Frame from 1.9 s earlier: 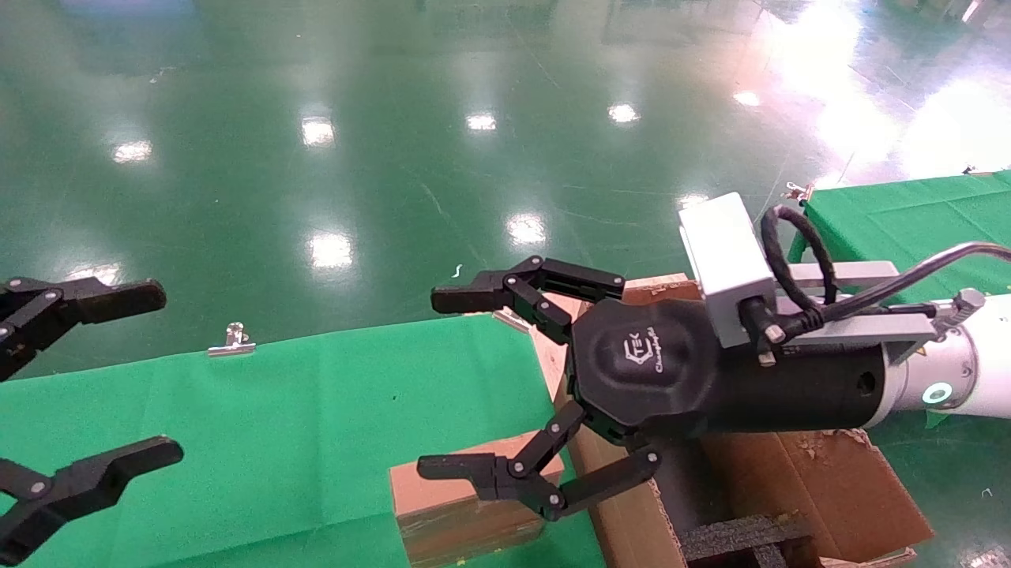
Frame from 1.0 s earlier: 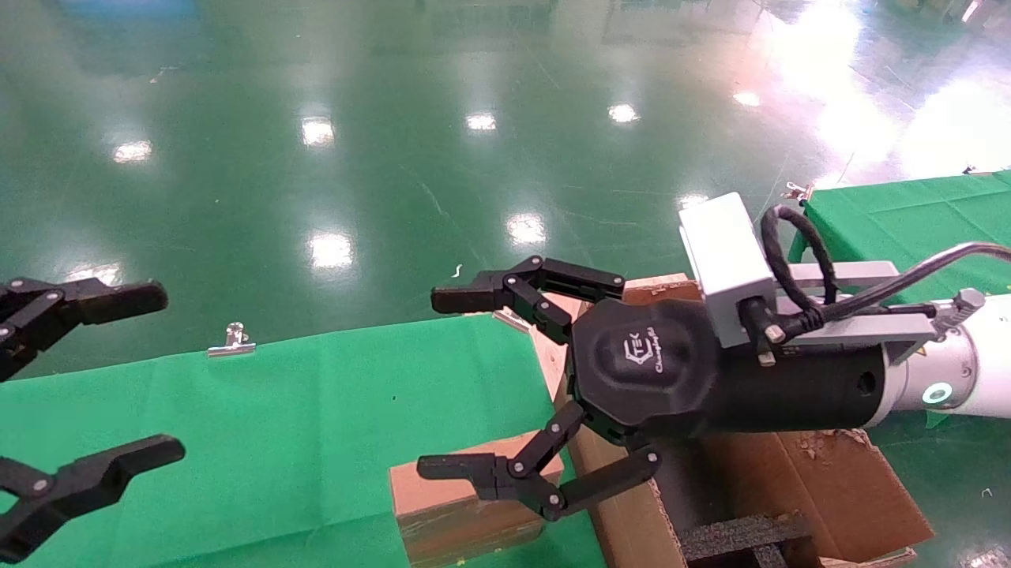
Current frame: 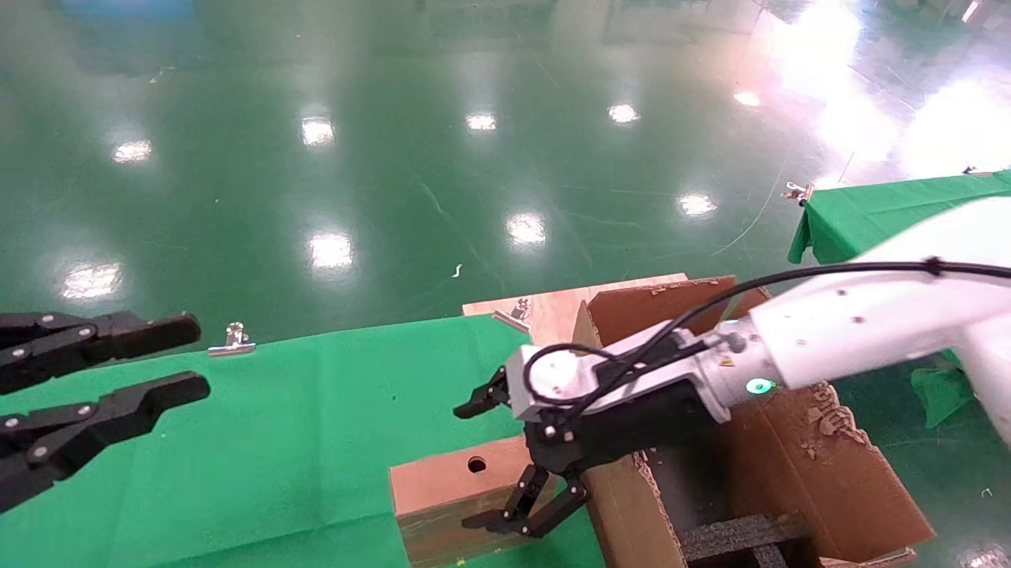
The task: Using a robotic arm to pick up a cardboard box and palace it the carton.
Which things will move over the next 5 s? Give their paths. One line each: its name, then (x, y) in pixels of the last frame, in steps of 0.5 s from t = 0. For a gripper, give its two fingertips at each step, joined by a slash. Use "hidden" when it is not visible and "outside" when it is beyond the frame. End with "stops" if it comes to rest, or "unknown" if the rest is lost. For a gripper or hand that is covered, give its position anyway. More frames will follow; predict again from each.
small cardboard box: (471, 502) (471, 502) (471, 502) (471, 502) (472, 501) (474, 499) (497, 431) (534, 318) (617, 265) (736, 343) (771, 388)
robot's left gripper: (76, 409)/(68, 347) (80, 384)/(78, 367) (80, 379)/(79, 372) (80, 388)/(76, 363) (72, 421)/(61, 339) (52, 455)/(37, 322) (44, 466)/(28, 318) stops
robot's right gripper: (471, 515)/(460, 429) (491, 507)/(469, 433) (501, 507)/(472, 438) (500, 508)/(471, 441) (493, 502)/(472, 451) (483, 486)/(474, 462) (481, 368)/(477, 352) (522, 239)/(519, 223) (639, 232)/(639, 219) (759, 316)/(760, 304) (790, 362)/(791, 352)

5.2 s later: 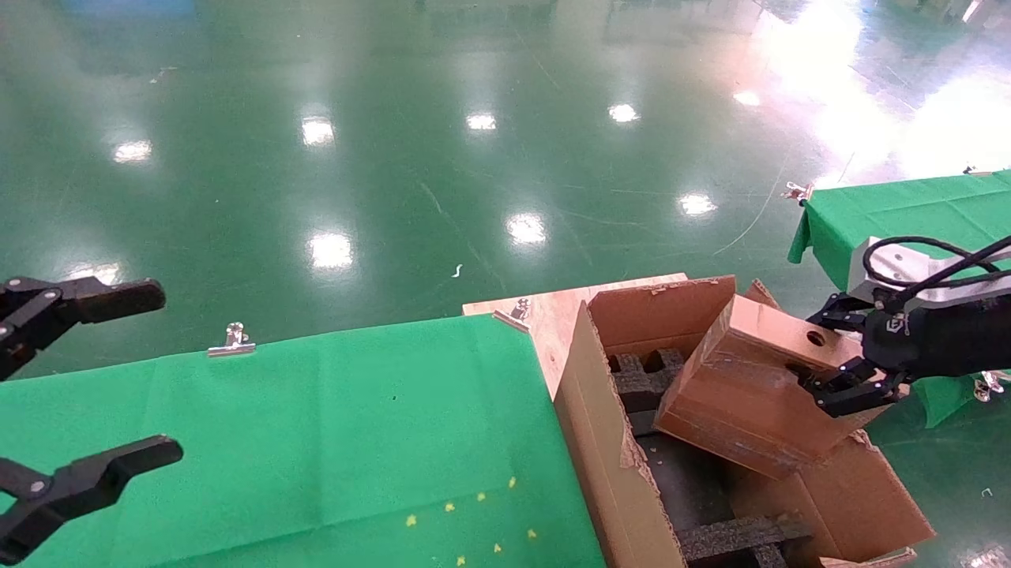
small cardboard box: (768, 390) (772, 399) (780, 406) (810, 401) (803, 405) (792, 414) (777, 432) (769, 443) (760, 453) (755, 461) (753, 462)
robot's right gripper: (788, 361)/(789, 351) (786, 363)/(790, 355) (785, 376)/(792, 371) (822, 371)/(831, 368) (821, 367)/(831, 364) (800, 387)/(809, 384) (787, 412)/(795, 409) (773, 429)/(781, 426) (759, 446)/(767, 443) (750, 455)/(757, 452) (748, 451)/(759, 446)

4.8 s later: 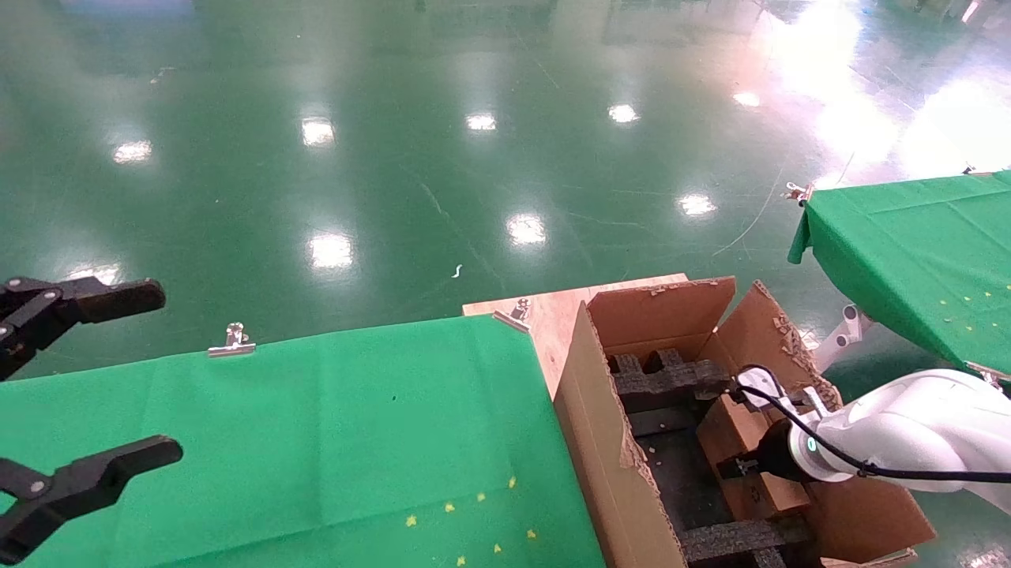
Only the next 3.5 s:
robot's right gripper: (748, 455)/(756, 451) (745, 444)/(765, 435) (722, 396)/(761, 379) (649, 306)/(697, 280) (600, 276)/(647, 246) (583, 293)/(627, 260) (520, 342)/(557, 297) (462, 390)/(489, 324)

